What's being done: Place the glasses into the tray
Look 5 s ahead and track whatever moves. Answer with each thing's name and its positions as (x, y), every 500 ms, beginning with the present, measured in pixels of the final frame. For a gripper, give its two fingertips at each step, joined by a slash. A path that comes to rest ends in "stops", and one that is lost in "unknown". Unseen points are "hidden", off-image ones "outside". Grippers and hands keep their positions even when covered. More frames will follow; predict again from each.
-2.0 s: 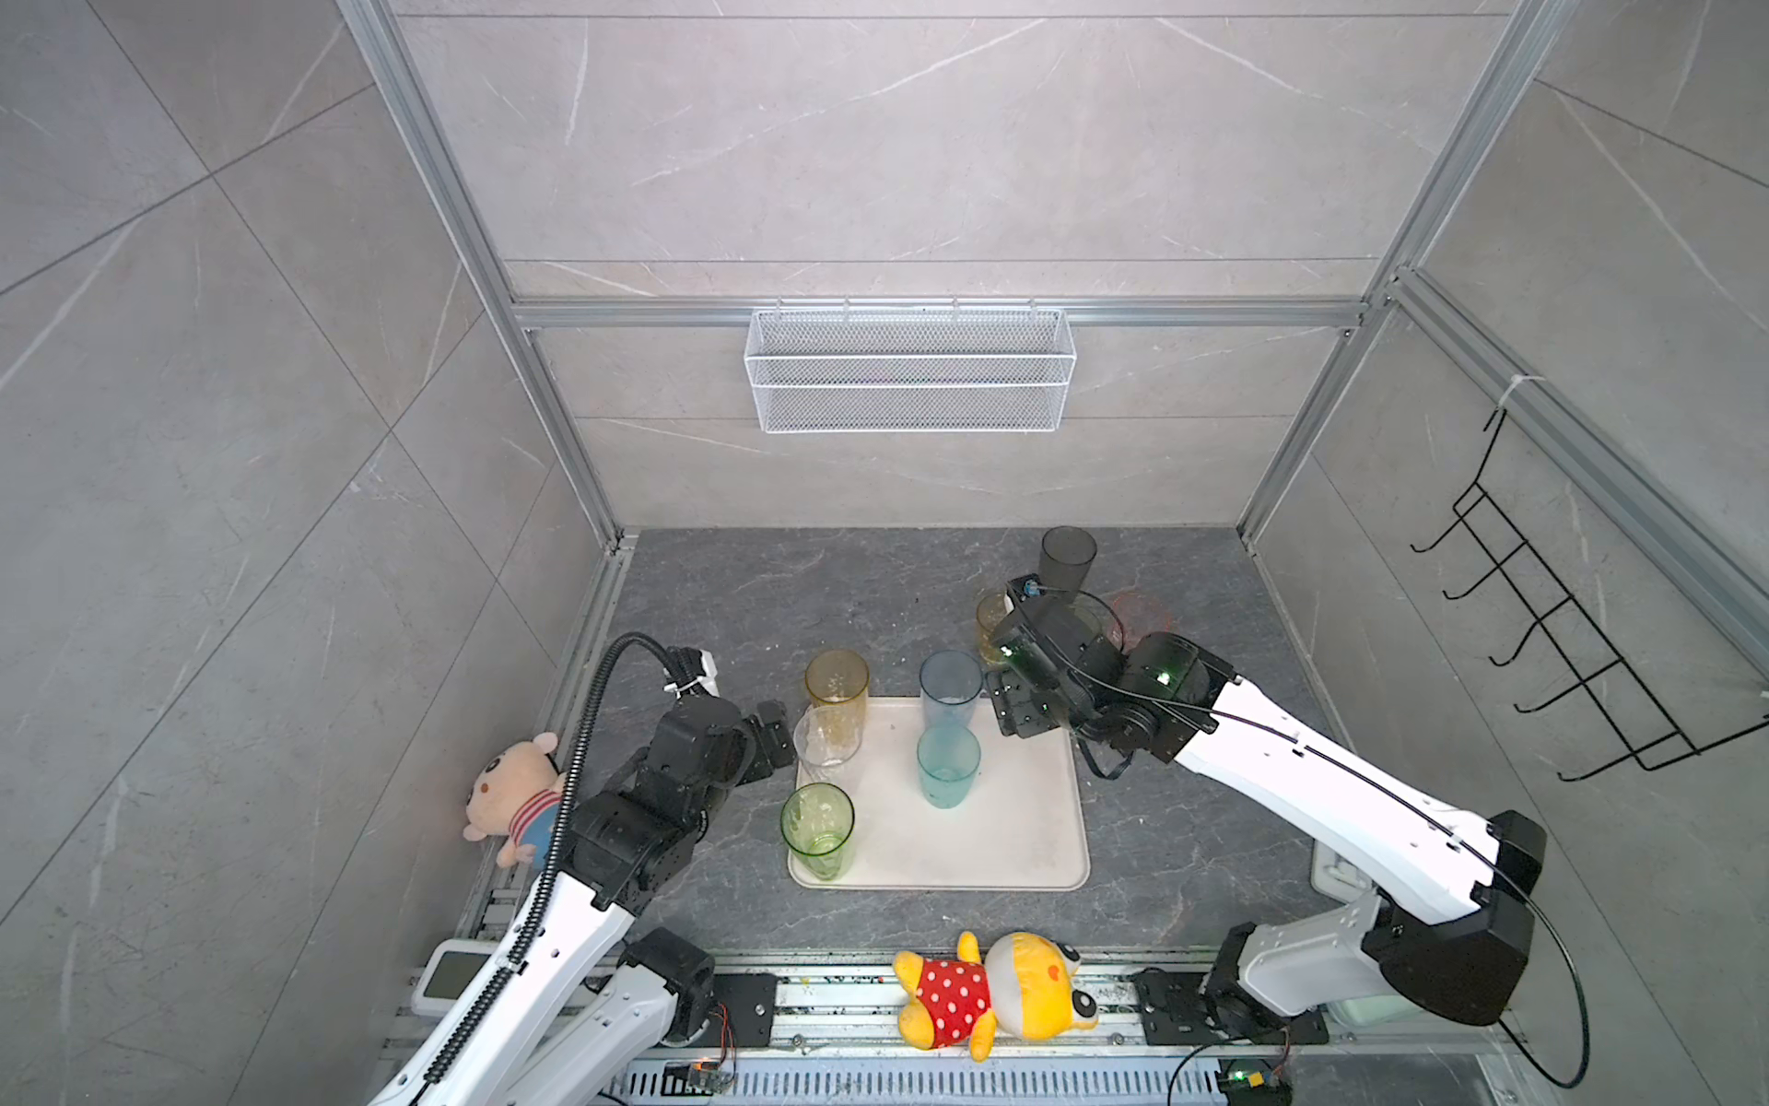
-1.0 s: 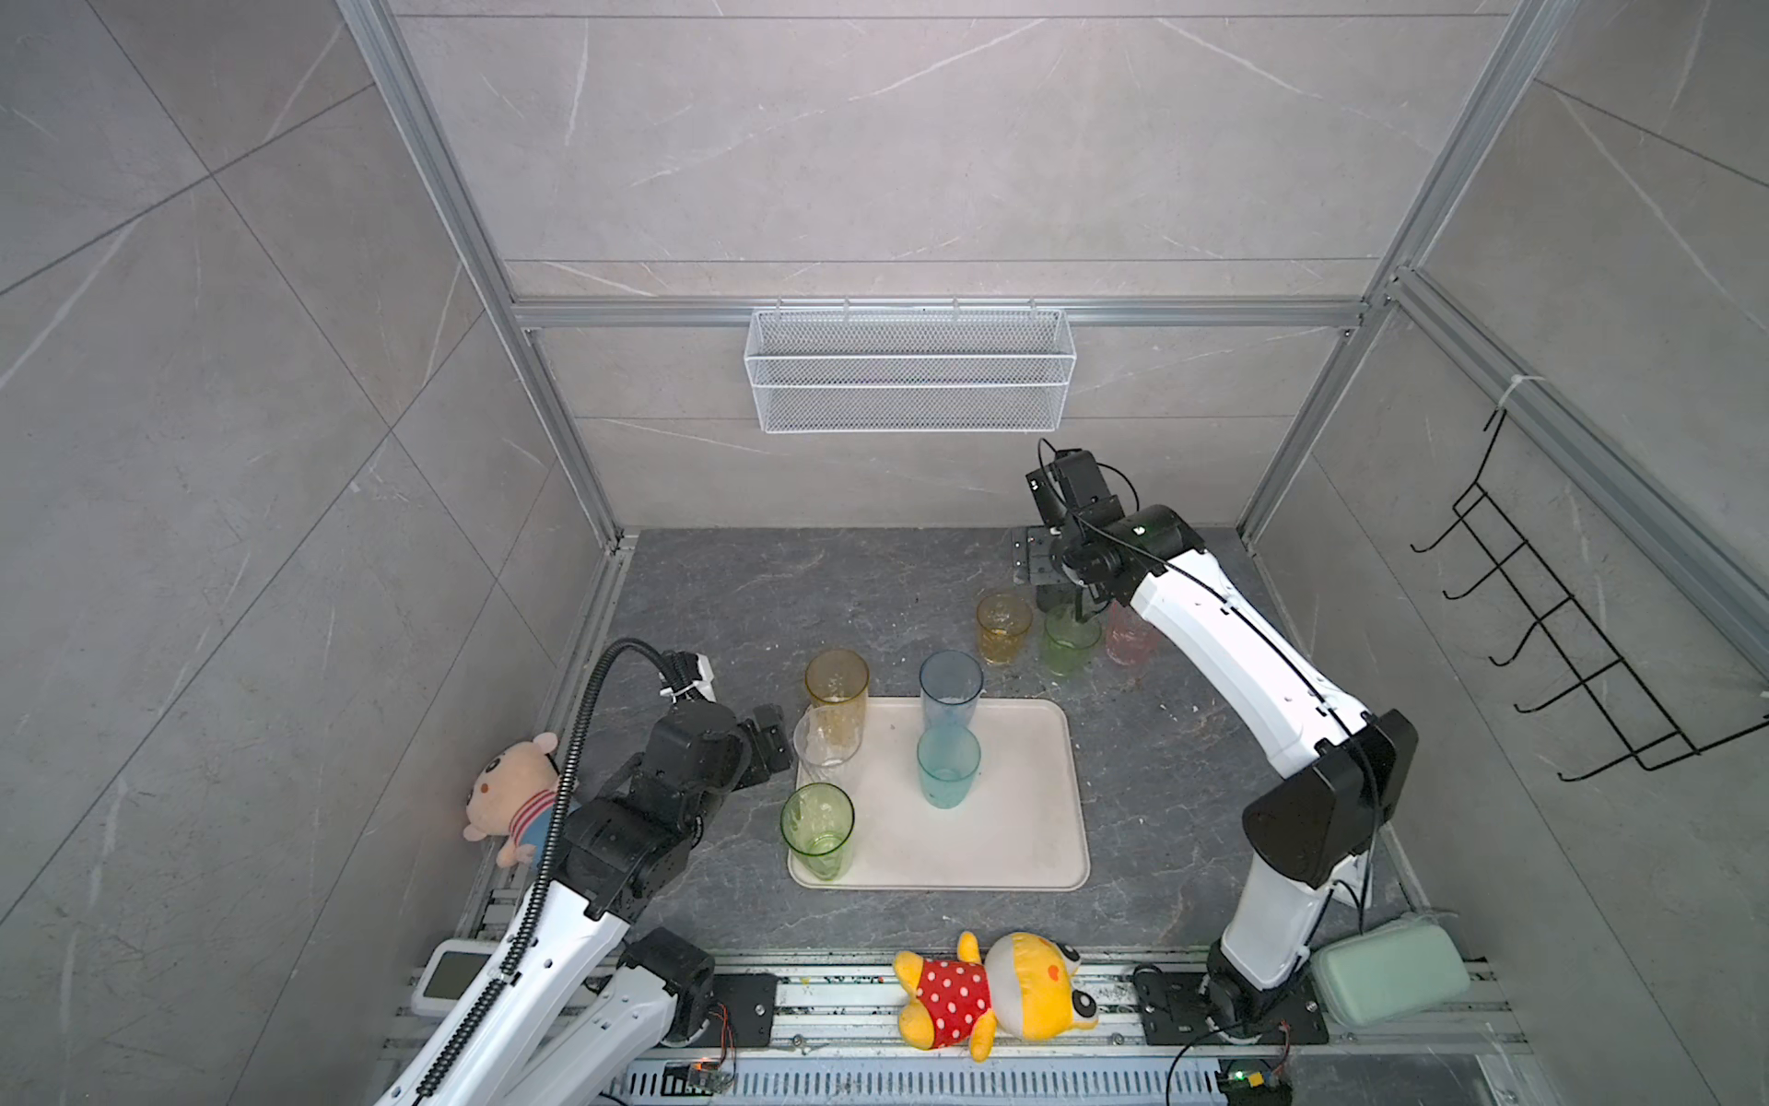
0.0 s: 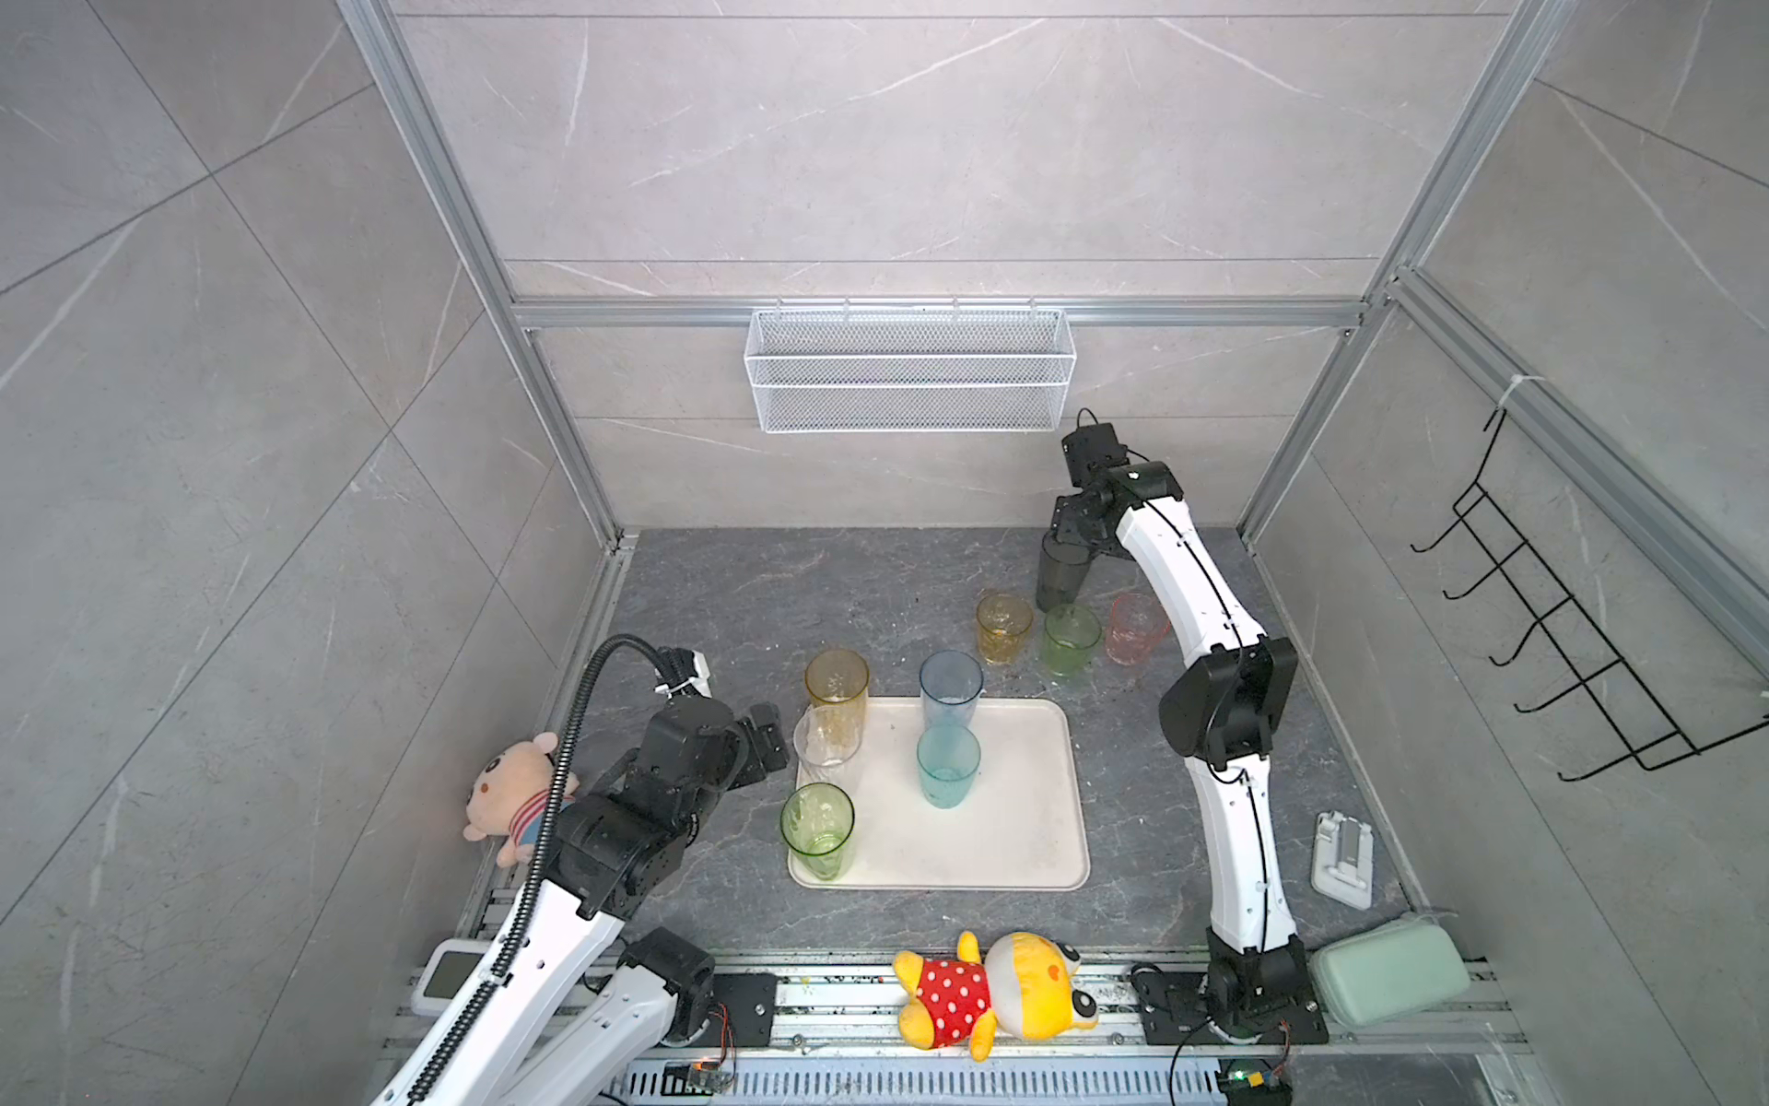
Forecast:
tall dark gray glass: (1064, 567) (1064, 567) (1064, 567) (1064, 567) (1062, 569) (1072, 575) (1082, 573) (1085, 571) (1065, 602) (1041, 681) (1016, 772)
robot's right gripper: (1067, 533)/(1121, 543) (1073, 548)/(1116, 558) (1077, 555)/(1112, 563) (1082, 556)/(1106, 562) (1086, 558)/(1099, 561) (1101, 561)/(1104, 562) (1112, 563)/(1115, 563) (1116, 560)/(1120, 560) (1093, 583)/(1097, 583) (1078, 659)/(1082, 658) (1043, 756)/(1047, 754)

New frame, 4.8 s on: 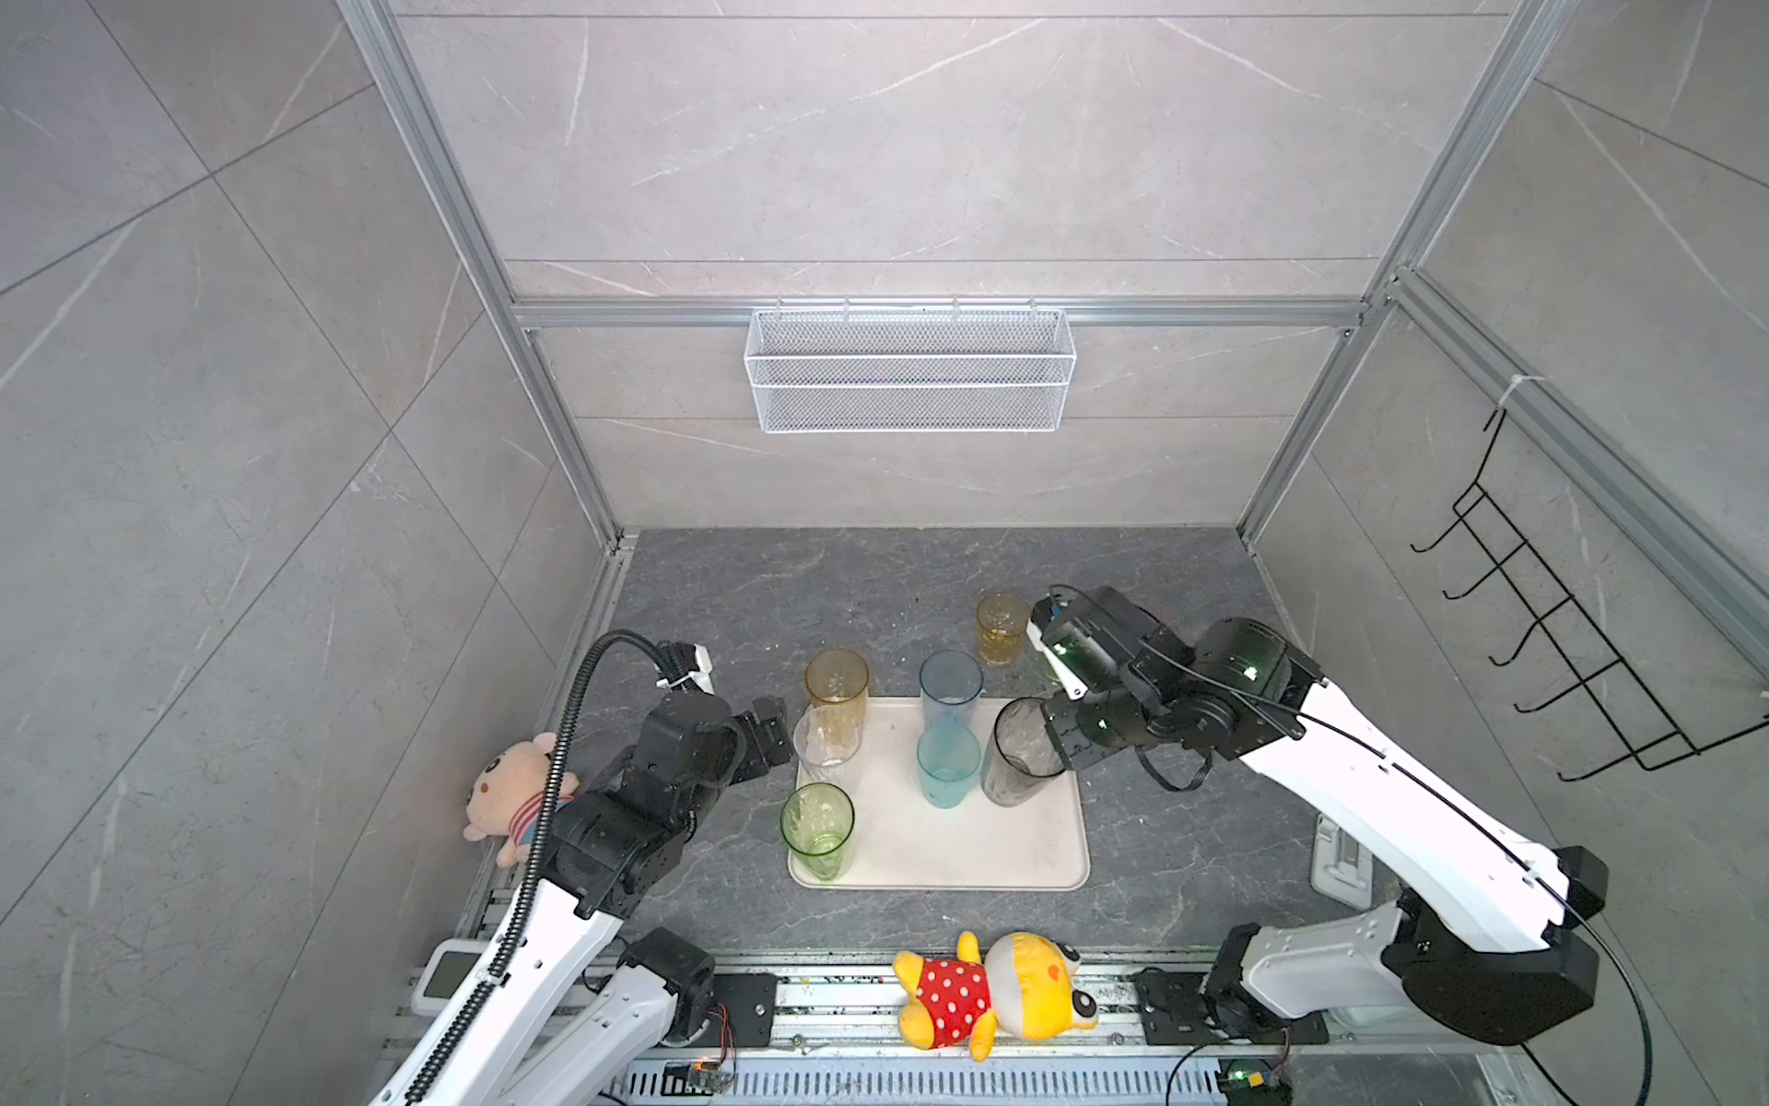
tall dark gray glass: (1025, 749) (998, 818) (973, 827) (962, 829) stops
robot's left gripper: (710, 726)/(782, 705) (708, 726)/(781, 705) (707, 728)/(779, 707) (707, 730)/(779, 710) (707, 732)/(779, 711) (705, 733)/(777, 711) (705, 734)/(777, 712) (706, 734)/(778, 712) (708, 734)/(780, 713) (715, 727)/(788, 708) (708, 689)/(789, 680)
robot's right gripper: (1059, 723)/(1062, 721) (1024, 789)/(1027, 786) (999, 801)/(1002, 799) (990, 806)/(993, 804) (985, 808)/(988, 806) (980, 809)/(984, 807) (972, 813)/(989, 805) (955, 809)/(996, 789) (961, 764)/(1018, 736) (999, 672)/(1068, 651) (1019, 601)/(1090, 591)

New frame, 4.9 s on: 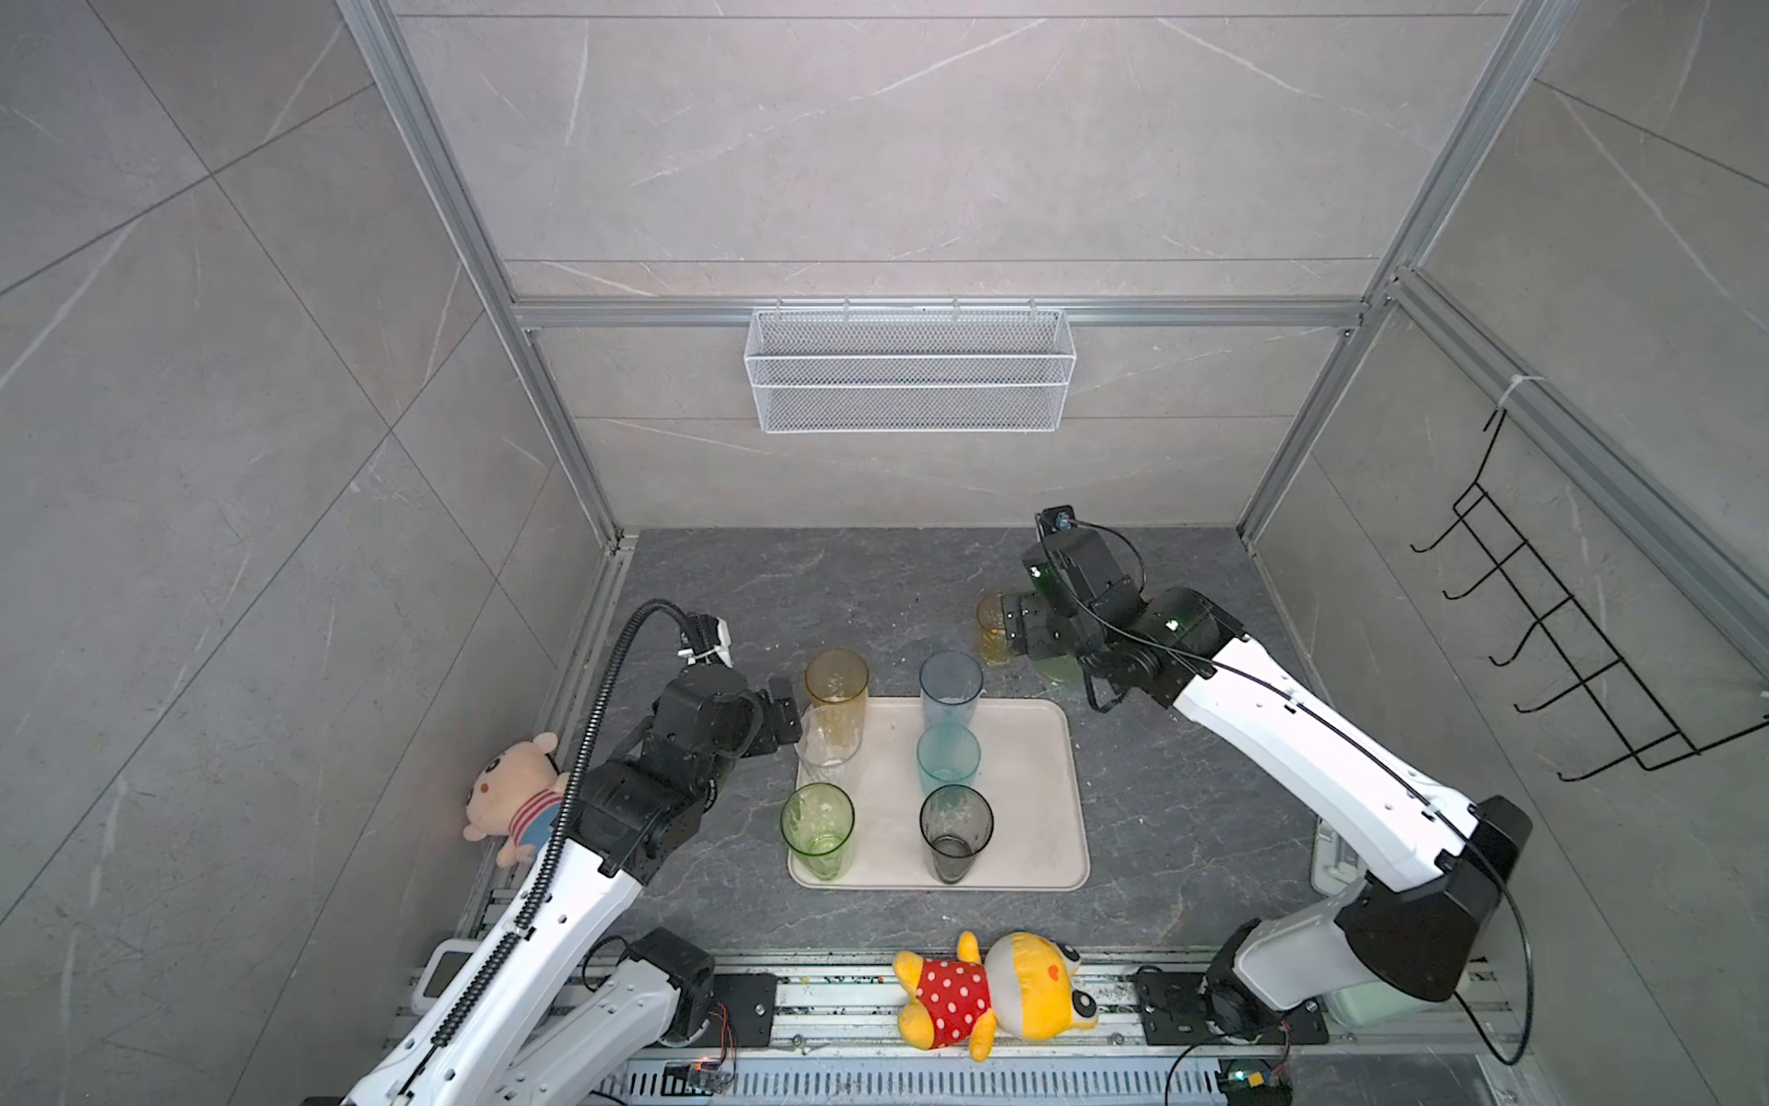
short yellow glass: (1001, 625) (1001, 625) (1001, 625) (1001, 625) (1001, 625) (1000, 625) (995, 624) (990, 622) (996, 591) (1022, 576) (1048, 604)
robot's right gripper: (1015, 611)/(1086, 597) (1032, 569)/(1094, 569) (1016, 574)/(1067, 575) (1003, 589)/(1044, 587) (1002, 604)/(1035, 603) (1005, 606)/(1029, 605) (1006, 611)/(1022, 610) (1013, 613)/(1016, 612) (1021, 590)/(1024, 589) (1052, 565)/(1055, 564) (1083, 595)/(1087, 595)

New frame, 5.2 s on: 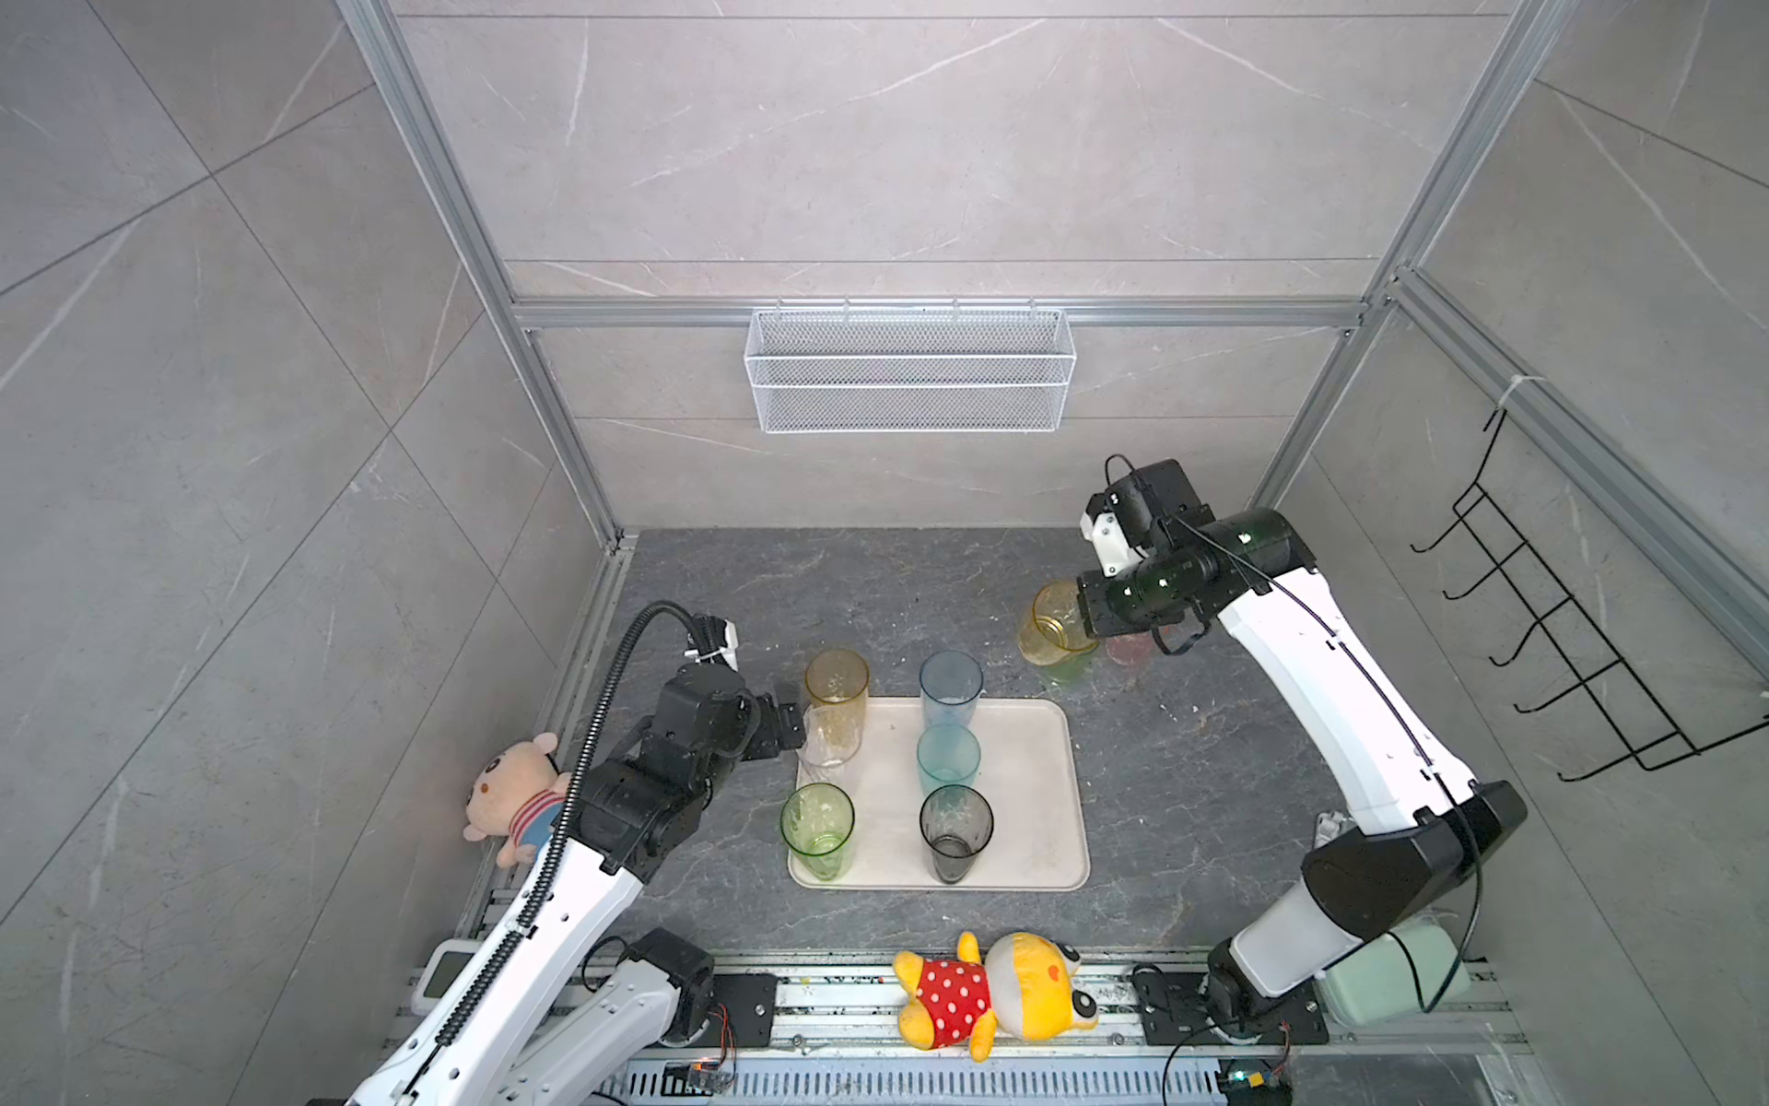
short yellow glass: (1056, 622) (1067, 672) (1050, 694) (1040, 705) (1034, 711) stops
robot's right gripper: (1088, 616)/(1091, 615) (1098, 666)/(1102, 665) (1079, 689)/(1083, 689) (1067, 703)/(1070, 703) (1059, 707)/(1062, 707) (1056, 710)/(1059, 709) (1048, 713)/(1061, 711) (1041, 704)/(1067, 702) (1048, 671)/(1088, 668) (1063, 645)/(1115, 642) (1084, 610)/(1140, 614)

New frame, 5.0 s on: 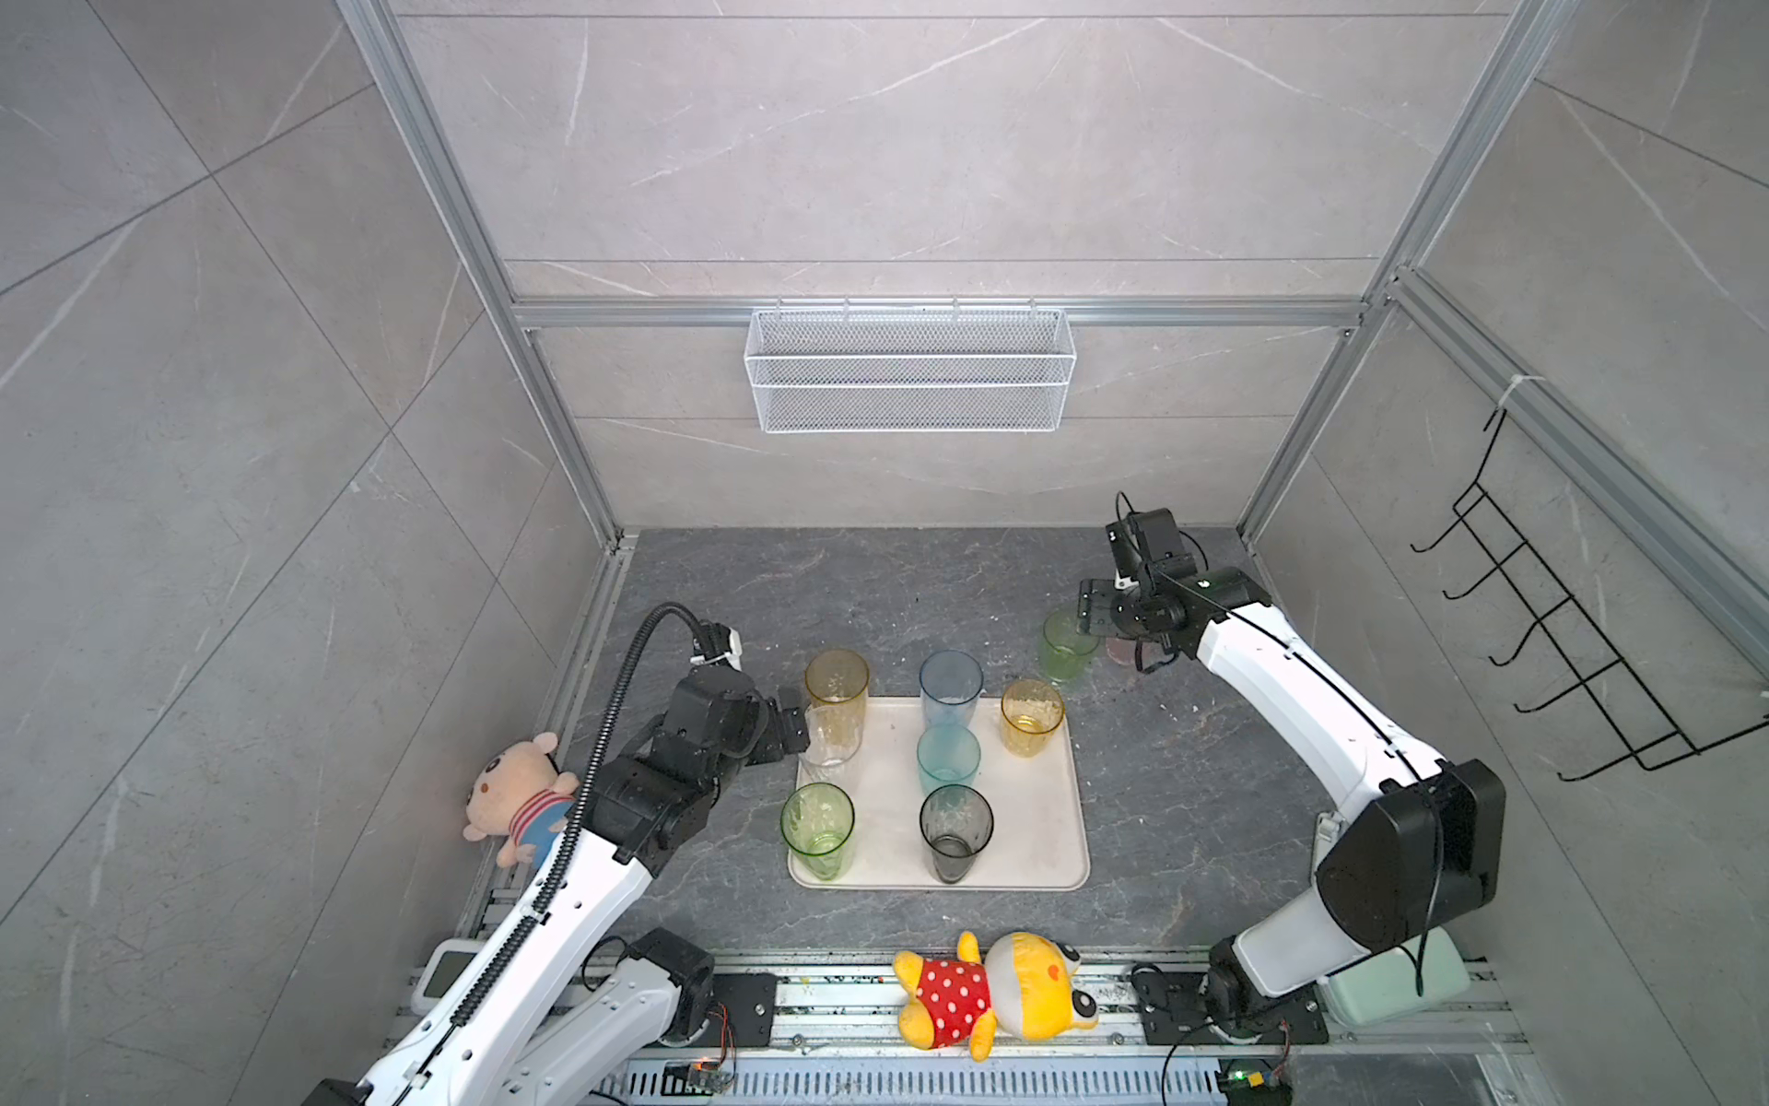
robot's right gripper: (1084, 610)/(1140, 614) (1083, 612)/(1134, 624) (1076, 621)/(1125, 634) (1072, 636)/(1117, 648) (1070, 642)/(1108, 653) (1074, 644)/(1099, 651) (1080, 649)/(1090, 652) (1100, 648)/(1104, 649) (1115, 641)/(1119, 642) (1111, 646)/(1115, 647) (1096, 666)/(1100, 666)

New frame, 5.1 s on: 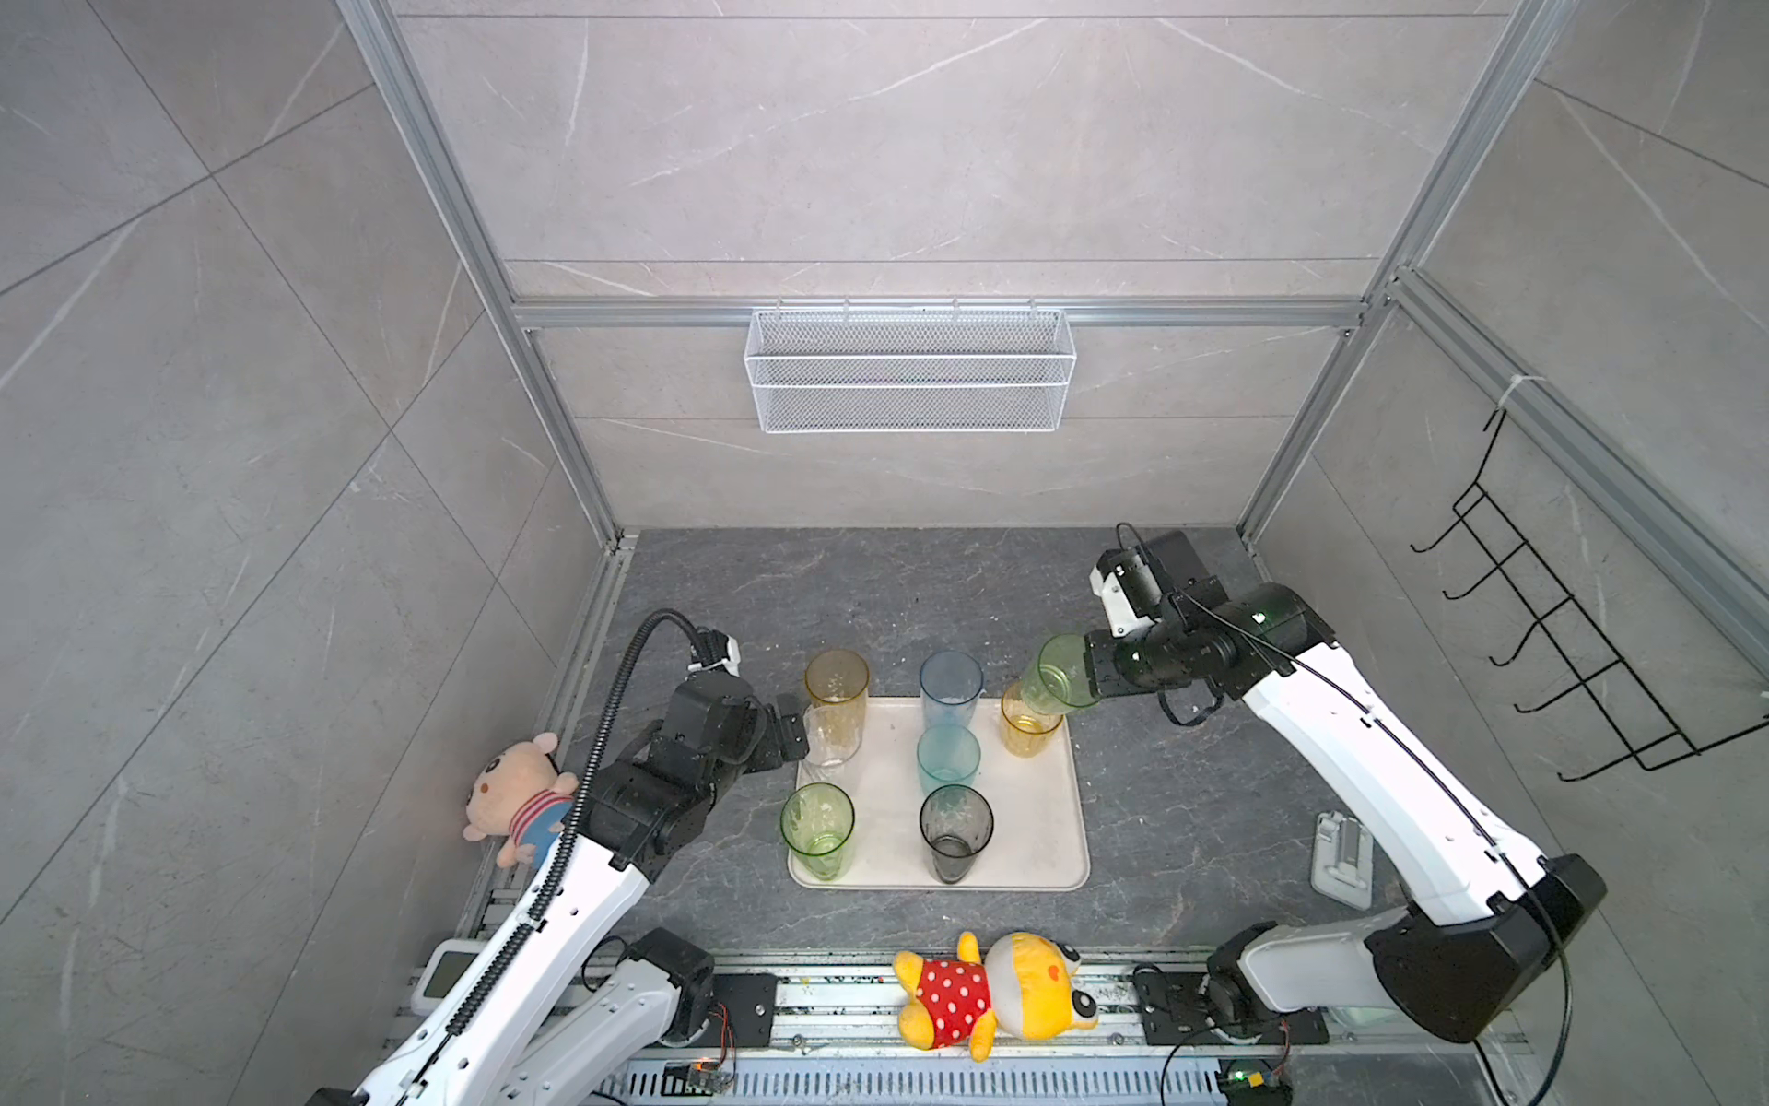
short green glass: (1059, 677) (1048, 700) (1032, 741) (1037, 766) stops
robot's right gripper: (1093, 670)/(1097, 670) (1083, 693)/(1087, 693) (1061, 729)/(1064, 728) (1066, 759)/(1070, 757) (1065, 762)/(1069, 760) (1068, 766)/(1071, 766) (1064, 770)/(1067, 770) (1061, 770)/(1064, 769) (1054, 771)/(1067, 770) (1044, 752)/(1073, 749) (1043, 650)/(1087, 646)

